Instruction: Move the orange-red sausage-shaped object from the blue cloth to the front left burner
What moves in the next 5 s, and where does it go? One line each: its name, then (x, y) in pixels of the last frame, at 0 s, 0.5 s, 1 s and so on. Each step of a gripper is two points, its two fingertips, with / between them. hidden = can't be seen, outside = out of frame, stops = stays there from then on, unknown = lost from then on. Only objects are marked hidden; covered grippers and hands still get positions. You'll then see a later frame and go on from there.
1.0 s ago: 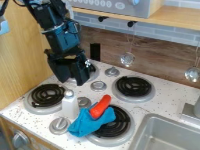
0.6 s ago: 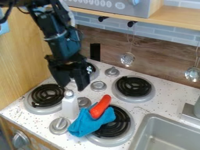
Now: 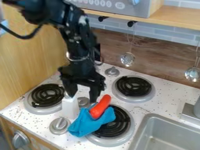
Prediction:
orange-red toy sausage: (101, 107) (101, 107) (101, 107) (102, 107) (99, 100) (94, 90) (90, 81) (77, 76) (59, 74) (44, 75) (41, 82)
black robot gripper: (72, 97)/(92, 103) (86, 97)/(106, 102) (94, 99)/(114, 105) (100, 103)/(116, 110) (98, 96)/(112, 102) (95, 85)/(108, 90) (92, 75)/(104, 79) (81, 70)/(92, 74) (65, 68)/(74, 72) (51, 69)/(59, 73) (47, 76)/(55, 80)

